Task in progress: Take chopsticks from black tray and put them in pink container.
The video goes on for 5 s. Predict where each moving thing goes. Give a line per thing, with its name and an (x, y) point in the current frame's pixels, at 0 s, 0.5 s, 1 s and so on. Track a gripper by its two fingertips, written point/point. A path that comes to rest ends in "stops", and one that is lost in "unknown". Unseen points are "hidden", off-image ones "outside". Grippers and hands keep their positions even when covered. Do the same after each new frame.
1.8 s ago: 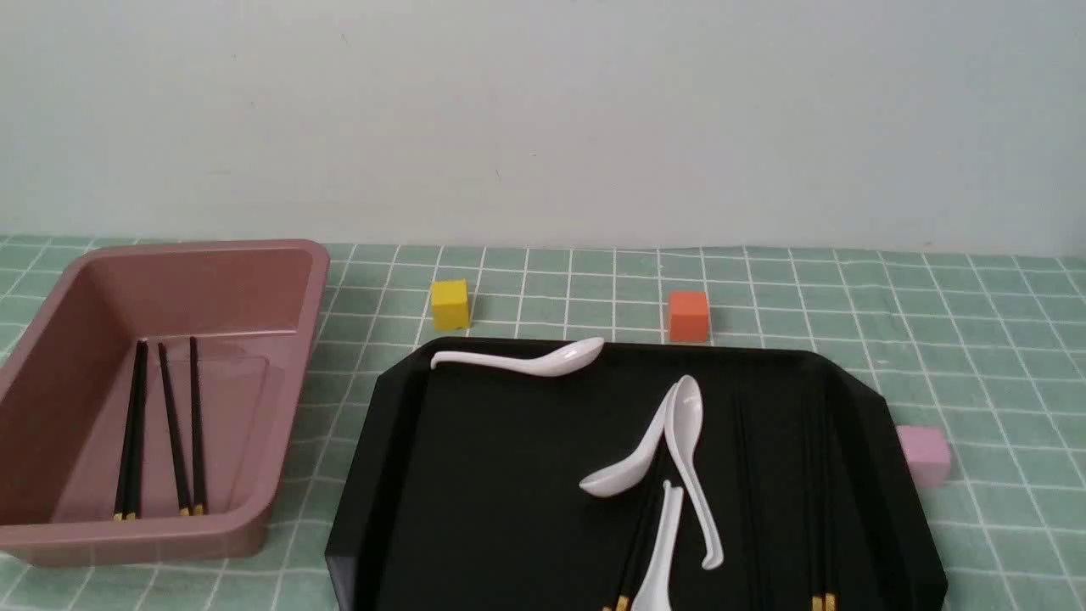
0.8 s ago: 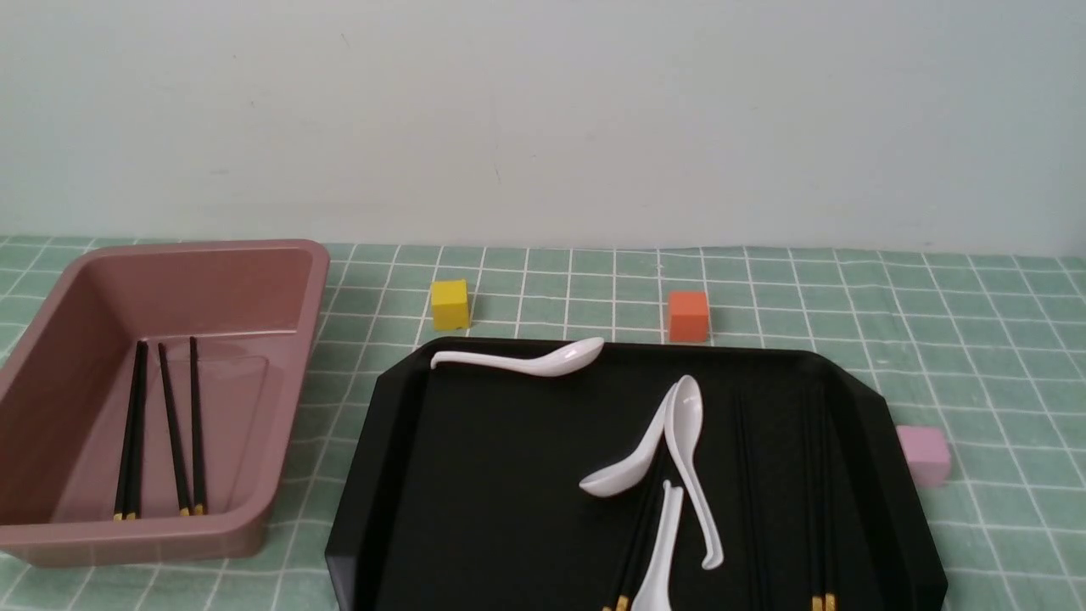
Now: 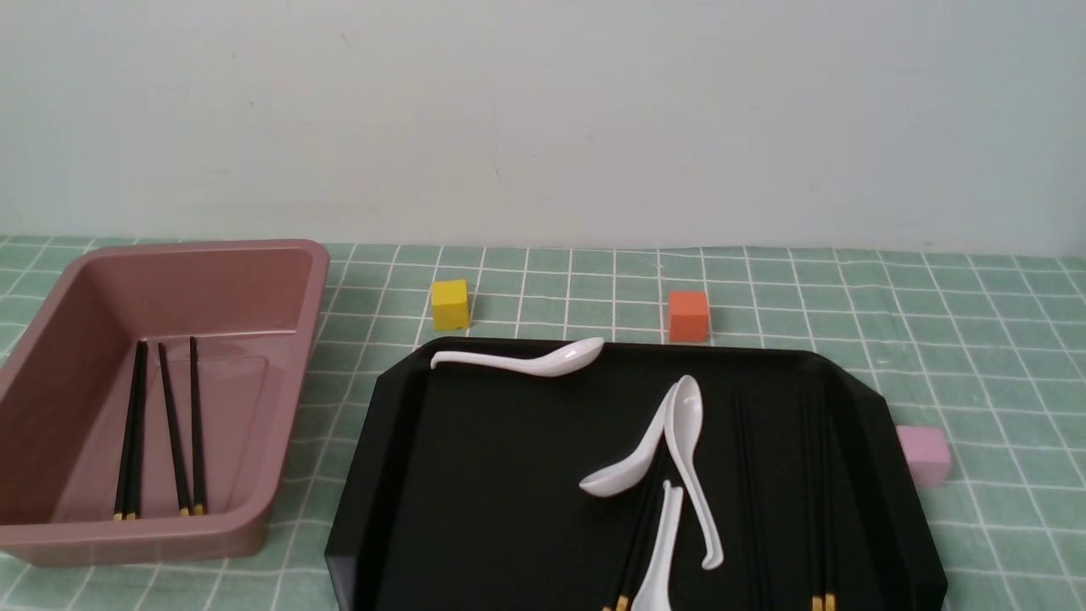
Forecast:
robot's left gripper: outside outside (54, 589)/(45, 574) (188, 462)/(191, 459) outside (560, 573)/(611, 585) (615, 537)/(665, 548) (621, 536)/(669, 547) (605, 502)/(654, 514) (615, 521)/(662, 532) (619, 527)/(666, 537)

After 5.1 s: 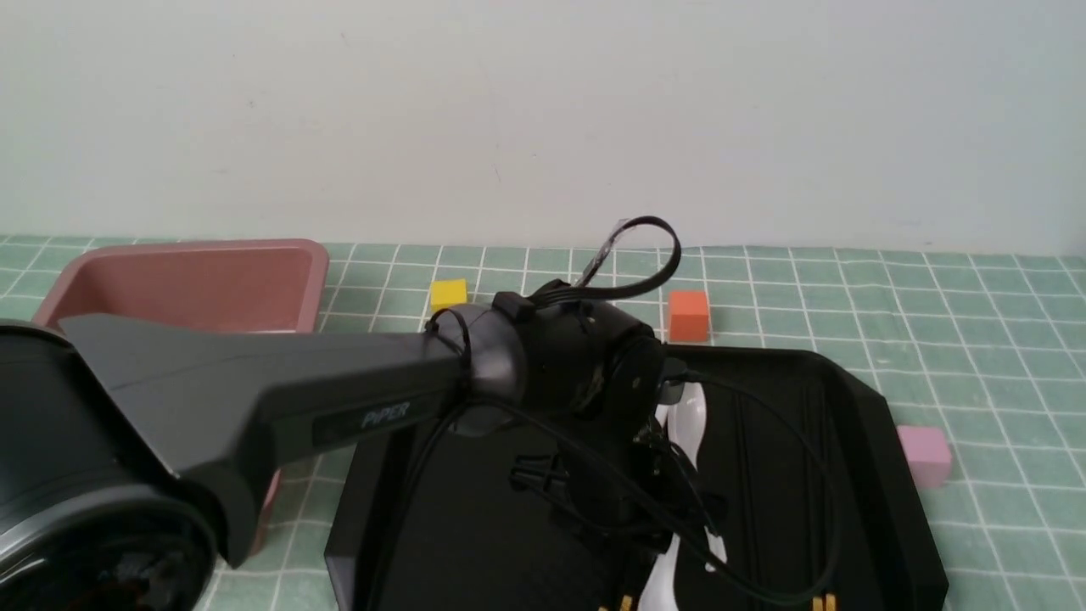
black chopstick with gold tip: (636, 509) (632, 508) (629, 508) (615, 510) (598, 512) (531, 496) (256, 407) (172, 400) (191, 410) (210, 420) (217, 424)
black chopstick with gold tip: (648, 502) (643, 501) (637, 499) (623, 502) (606, 506) (538, 491) (266, 398) (184, 389) (203, 402) (222, 414) (229, 419)
robot's left gripper: (619, 527)/(667, 537) (620, 538)/(667, 548) (619, 543)/(651, 551) (613, 560)/(647, 568) (610, 580)/(628, 584) (601, 545)/(621, 549) (315, 361)/(336, 357) (142, 387)/(161, 381) (118, 375)/(169, 358) (46, 414)/(46, 414) (17, 603)/(17, 603)

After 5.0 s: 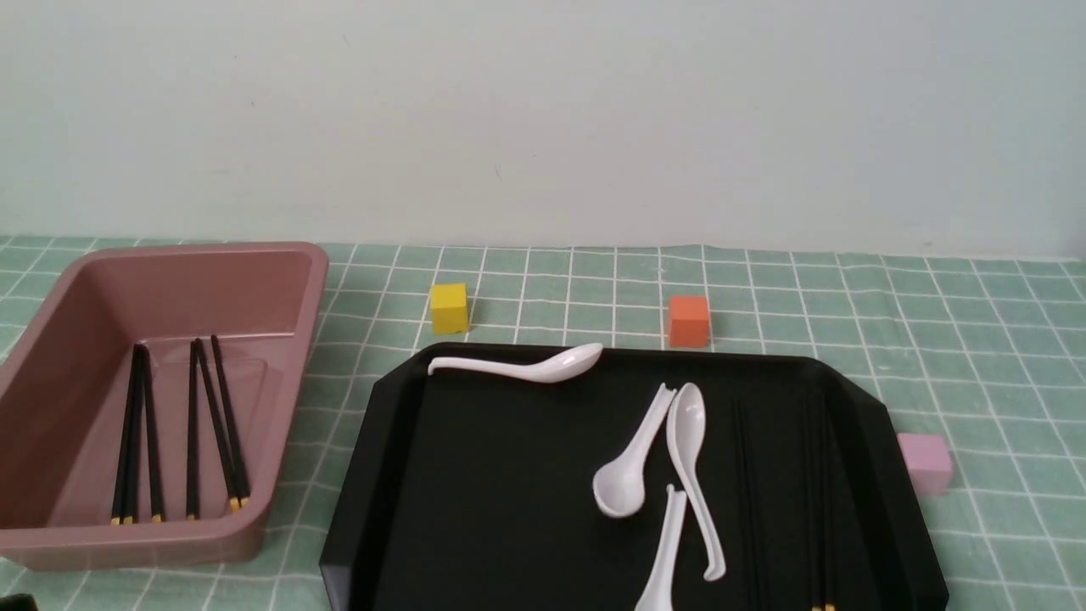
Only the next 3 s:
robot's left gripper: (17, 603)/(17, 603) (7, 578)/(7, 578) outside outside outside stops

